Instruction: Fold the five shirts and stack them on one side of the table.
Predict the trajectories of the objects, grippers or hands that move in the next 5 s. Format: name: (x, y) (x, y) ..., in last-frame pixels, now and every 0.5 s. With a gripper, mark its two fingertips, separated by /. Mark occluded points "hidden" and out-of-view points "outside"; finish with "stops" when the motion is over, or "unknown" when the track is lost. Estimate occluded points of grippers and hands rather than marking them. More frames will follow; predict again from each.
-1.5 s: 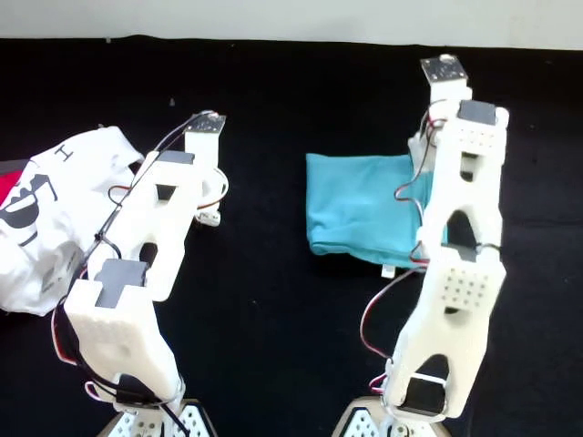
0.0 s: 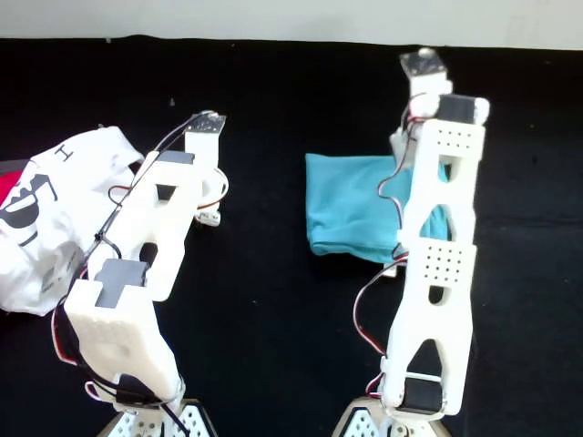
right gripper: (419, 166)/(443, 166) (429, 164)/(447, 165) (439, 162)/(451, 164) (412, 180)/(423, 181) (376, 203)/(387, 202) (341, 226)/(351, 223) (360, 218)/(370, 216) (402, 222)/(413, 222) (434, 237)/(446, 238) (430, 221)/(442, 222) (425, 205)/(438, 206)

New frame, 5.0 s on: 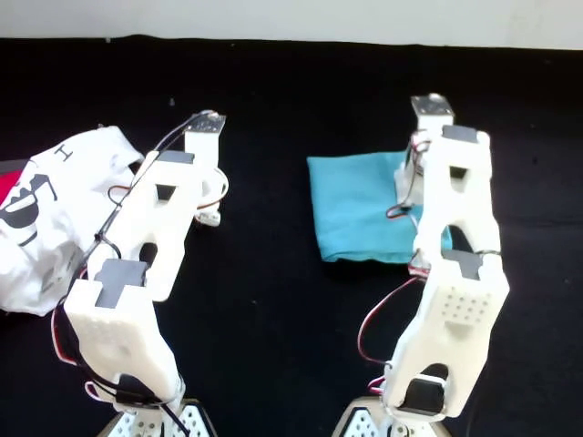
folded teal shirt: (380, 207) (412, 187) (445, 168) (469, 155) (478, 152) stops
white printed T-shirt: (75, 223) (75, 223) (75, 223) (75, 223) (75, 223) (75, 223) (75, 223) (75, 224) (76, 224) (97, 223) (196, 218)
left gripper: (192, 220)/(186, 219) (192, 220)/(186, 219) (192, 220)/(186, 219) (192, 220)/(186, 219) (192, 220)/(186, 219) (153, 213)/(143, 214) (115, 229)/(91, 235) (111, 249)/(82, 254) (116, 258)/(89, 259) (142, 237)/(136, 236) (244, 249)/(237, 246)
right gripper: (425, 205)/(438, 206) (456, 188)/(467, 190) (487, 171)/(496, 174) (510, 161)/(519, 164) (521, 158)/(536, 164) (530, 153)/(551, 163) (499, 134)/(525, 141) (477, 180)/(505, 186) (466, 242)/(495, 249) (477, 291)/(503, 302) (465, 324)/(490, 334)

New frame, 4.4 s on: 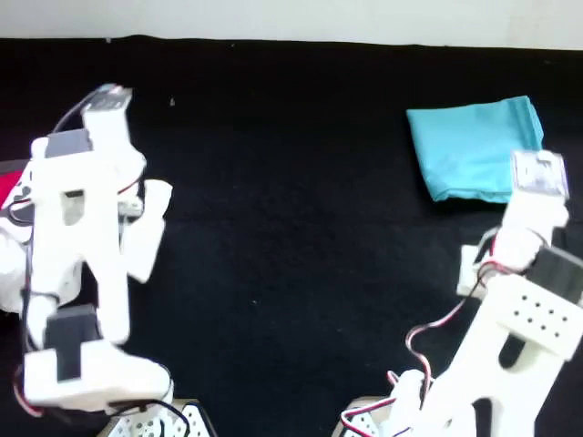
white printed T-shirt: (77, 224) (176, 219) (260, 219) (277, 230) (281, 232) (308, 229) (342, 225) (355, 227) (354, 233) (352, 237) (347, 240)
left gripper: (122, 235)/(116, 234) (223, 247)/(217, 244) (323, 261)/(308, 251) (283, 235)/(247, 219) (219, 212)/(193, 206) (211, 220)/(185, 214) (216, 235)/(186, 226) (230, 230)/(199, 219) (251, 210)/(219, 200) (254, 211)/(224, 199) (234, 234)/(212, 217)
right gripper: (479, 285)/(506, 296) (467, 317)/(492, 327) (457, 345)/(482, 354) (446, 326)/(469, 333) (441, 284)/(463, 290) (471, 243)/(488, 248) (510, 203)/(520, 208) (523, 192)/(531, 196) (519, 198)/(527, 202) (512, 203)/(520, 206) (497, 220)/(505, 223)

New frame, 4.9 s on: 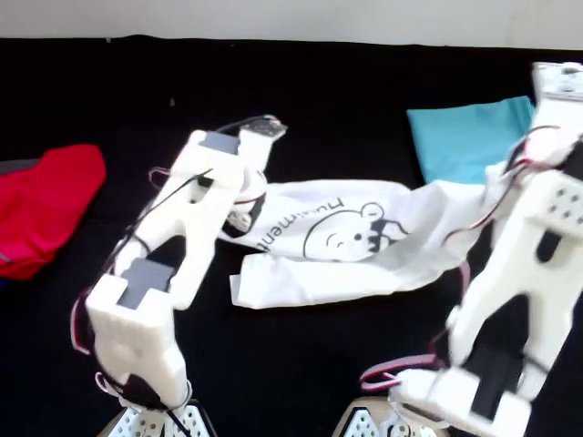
white printed T-shirt: (349, 239) (340, 244) (332, 248) (332, 248) (332, 248) (332, 247) (319, 254) (290, 271) (269, 283) (265, 286) (265, 288)
left gripper: (233, 237)/(212, 219) (237, 223)/(211, 209) (247, 216)/(215, 203) (255, 232)/(225, 217) (242, 234)/(219, 221) (248, 225)/(221, 212) (225, 234)/(200, 223) (178, 277)/(156, 267) (154, 290)/(130, 280) (199, 263)/(169, 251) (277, 248)/(253, 231)
right gripper: (503, 204)/(511, 208) (471, 282)/(480, 285) (446, 346)/(455, 348) (446, 348)/(455, 351) (446, 348)/(455, 351) (446, 348)/(455, 351) (443, 343)/(451, 345) (434, 330)/(442, 331) (421, 318)/(430, 319) (410, 313)/(419, 313) (411, 313)/(420, 313)

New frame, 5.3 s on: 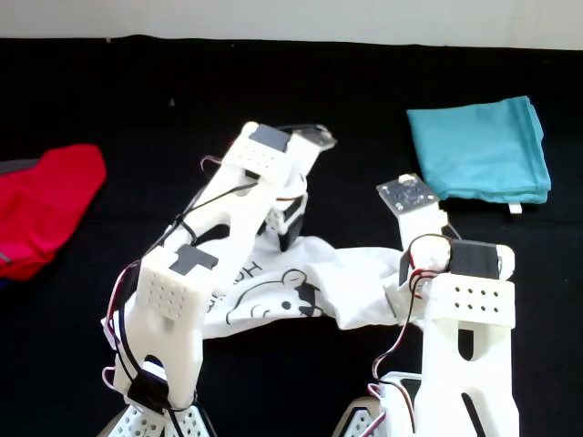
white printed T-shirt: (266, 289) (267, 285) (261, 263) (263, 228) (293, 175) (311, 168) (302, 232) (287, 287) (284, 300) stops
left gripper: (283, 251)/(260, 234) (282, 233)/(262, 216) (252, 189)/(240, 181) (217, 143)/(210, 141) (177, 140)/(168, 137) (163, 159)/(154, 156) (177, 217)/(167, 214) (179, 285)/(157, 278) (172, 288)/(140, 280) (174, 309)/(143, 299) (184, 288)/(156, 279)
right gripper: (412, 313)/(421, 313) (412, 313)/(421, 313) (421, 292)/(431, 292) (440, 224)/(449, 224) (478, 162)/(489, 163) (494, 168)/(506, 169) (439, 209)/(450, 209) (394, 280)/(409, 278) (400, 312)/(427, 306) (398, 313)/(429, 305) (389, 312)/(413, 308)

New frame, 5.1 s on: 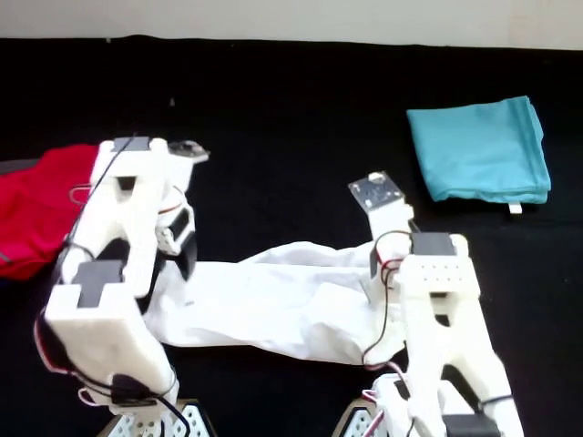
white printed T-shirt: (282, 302) (281, 297) (294, 221) (301, 219) (302, 223) stops
left gripper: (187, 280)/(159, 272) (175, 264)/(163, 260) (180, 194)/(172, 191) (195, 204)/(171, 197) (181, 240)/(154, 231) (185, 265)/(153, 259) (181, 266)/(153, 259) (176, 262)/(159, 256) (169, 254)/(159, 250) (163, 245)/(155, 242) (164, 245)/(156, 242)
right gripper: (387, 312)/(410, 309) (386, 304)/(397, 302) (406, 222)/(415, 222) (410, 202)/(429, 202) (418, 217)/(447, 217) (417, 238)/(447, 238) (413, 271)/(443, 269) (409, 295)/(439, 292) (404, 297)/(432, 294) (388, 290)/(410, 287) (356, 322)/(370, 317)

